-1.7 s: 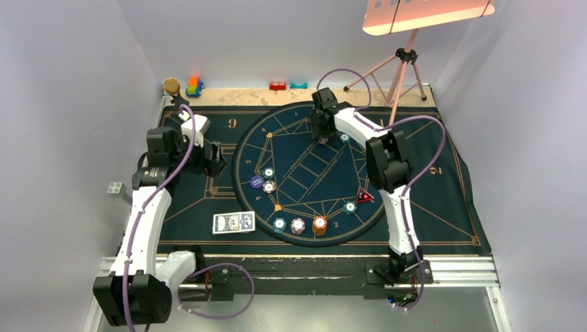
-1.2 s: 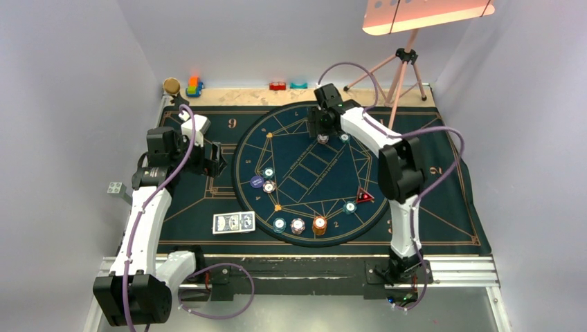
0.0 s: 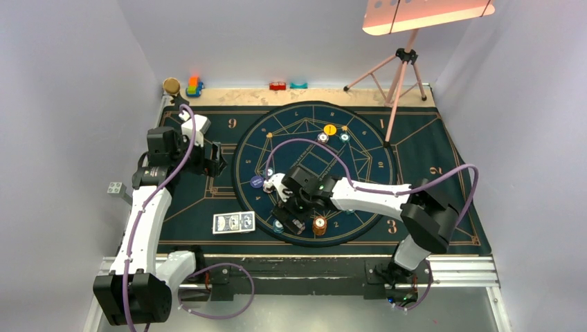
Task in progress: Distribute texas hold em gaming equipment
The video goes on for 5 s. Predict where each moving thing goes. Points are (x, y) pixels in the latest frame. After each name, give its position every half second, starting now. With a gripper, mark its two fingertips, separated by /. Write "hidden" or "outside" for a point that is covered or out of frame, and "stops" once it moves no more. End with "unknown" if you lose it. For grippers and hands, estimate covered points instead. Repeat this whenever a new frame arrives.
pink and white poker chips: (298, 225) (298, 225) (298, 225) (315, 199) (336, 184) (348, 188) (350, 189) (350, 189) (350, 189) hidden hidden
right gripper: (290, 231)/(306, 222) (291, 229)/(306, 222) (292, 227)/(305, 222) (309, 200)/(322, 198) (330, 184)/(343, 184) (341, 187)/(354, 188) (342, 188)/(358, 190) (334, 184)/(356, 186) (323, 188)/(345, 186) (317, 212)/(337, 206) (312, 231)/(330, 222)

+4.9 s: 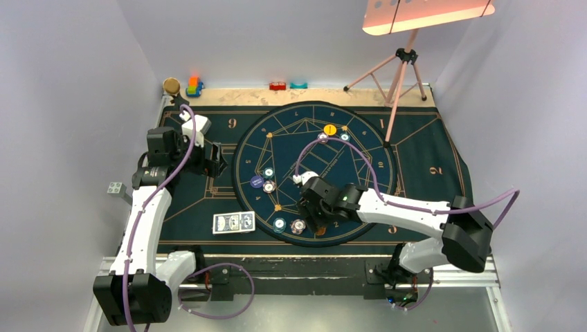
orange poker chips: (319, 223) (319, 223) (320, 219) (293, 190) (269, 163) stops
right gripper: (312, 231)/(330, 222) (315, 228)/(327, 223) (315, 223)/(327, 217) (288, 193)/(300, 188) (263, 165)/(275, 160) (259, 165)/(274, 159) (263, 166)/(282, 159) (284, 167)/(303, 159) (305, 217)/(324, 209) (312, 230)/(328, 222) (314, 230)/(327, 223)

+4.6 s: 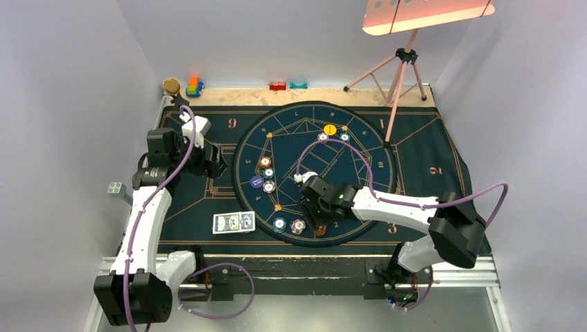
orange poker chips: (319, 225) (319, 225) (319, 225) (319, 216) (324, 152) (334, 147) stops
right gripper: (314, 230)/(327, 223) (314, 230)/(327, 223) (315, 229)/(327, 224) (313, 218)/(326, 213) (318, 151)/(331, 150) (328, 146)/(340, 145) (328, 145)/(343, 145) (322, 160)/(342, 159) (310, 207)/(330, 201) (311, 232)/(330, 222) (314, 233)/(328, 226)

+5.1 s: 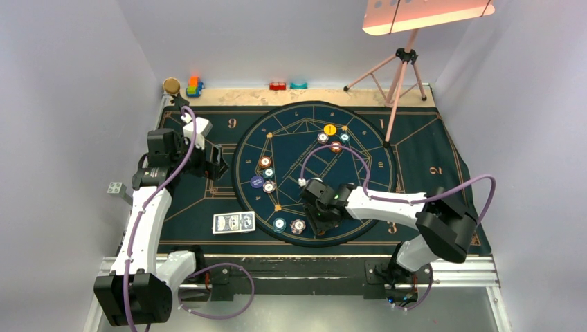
orange poker chips: (319, 227) (340, 225) (350, 225) stops
deck of blue-backed cards: (234, 222) (234, 222) (234, 222) (234, 222) (234, 222) (234, 222) (234, 222) (234, 222) (234, 222) (235, 221) (240, 209)
blue-backed playing card: (234, 222) (234, 222) (234, 222) (234, 222) (234, 222) (234, 222) (234, 222) (234, 222) (234, 222) (235, 221) (240, 208)
left gripper: (218, 177)/(227, 167) (219, 178)/(228, 168) (221, 187)/(232, 178) (220, 216)/(233, 199) (220, 234)/(230, 211) (221, 237)/(228, 211) (222, 238)/(227, 210) (224, 237)/(227, 210) (225, 235)/(227, 211) (226, 232)/(226, 212) (231, 220)/(229, 200)
right gripper: (315, 232)/(327, 226) (334, 227)/(346, 226) (344, 225)/(357, 227) (340, 219)/(359, 222) (334, 206)/(355, 209) (332, 199)/(351, 201) (332, 195)/(349, 195) (330, 191)/(347, 192) (329, 189)/(346, 190) (323, 186)/(340, 187) (307, 178)/(322, 178)

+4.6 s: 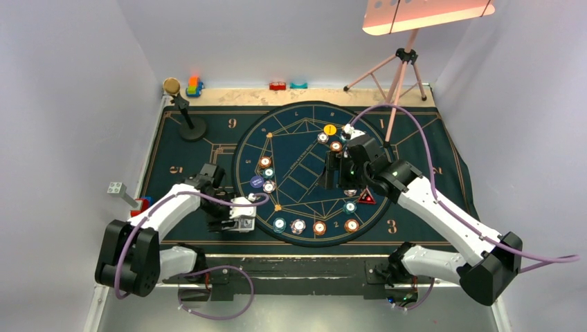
deck of blue-backed cards: (235, 221) (242, 204) (250, 187) (257, 172) (257, 170) (258, 169) (258, 170) (259, 171) (260, 173) (261, 177) (261, 178)
blue-backed playing card: (235, 221) (242, 203) (250, 186) (257, 170) (257, 168) (258, 167) (258, 168) (259, 169) (260, 171) (263, 175) (264, 175)
left gripper: (227, 231)/(226, 212) (233, 215)/(231, 196) (240, 199)/(236, 180) (246, 184)/(241, 165) (247, 183)/(242, 164) (249, 182)/(244, 163) (249, 184)/(244, 164) (249, 184)/(244, 165) (250, 187)/(244, 168) (251, 192)/(246, 172) (251, 193)/(246, 174)
right gripper: (321, 184)/(338, 186) (301, 176)/(315, 175) (281, 168)/(293, 164) (261, 160)/(271, 154) (256, 166)/(264, 159) (256, 165)/(263, 159) (256, 166)/(263, 159) (256, 166)/(264, 160) (258, 168)/(266, 161) (264, 169)/(270, 164) (266, 171)/(272, 166)

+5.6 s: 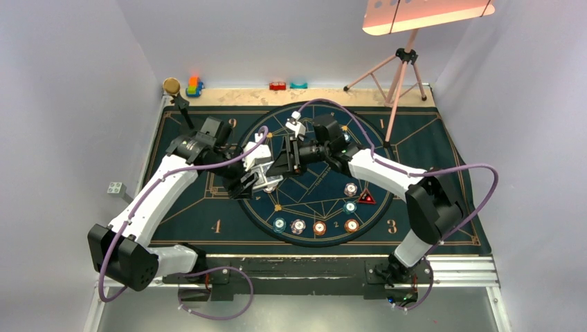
blue-backed playing card: (265, 175) (272, 172) (280, 170) (274, 165) (267, 159) (261, 154) (255, 157) (254, 159) (254, 160) hidden hidden
left gripper: (252, 194)/(247, 174) (253, 195)/(247, 176) (253, 199)/(247, 180) (252, 200)/(246, 181) (250, 202)/(244, 183) (249, 204)/(243, 184) (248, 205)/(242, 186) (248, 205)/(242, 186) (248, 204)/(243, 184) (250, 201)/(245, 182) (251, 198)/(246, 178)
right gripper: (267, 174)/(270, 172) (276, 170)/(278, 168) (284, 166)/(286, 164) (276, 162)/(278, 160) (268, 157)/(269, 155) (259, 152)/(261, 151) (253, 154)/(255, 153) (250, 150)/(260, 153) (278, 137)/(286, 129) (266, 166)/(274, 158) (260, 174)/(268, 166)

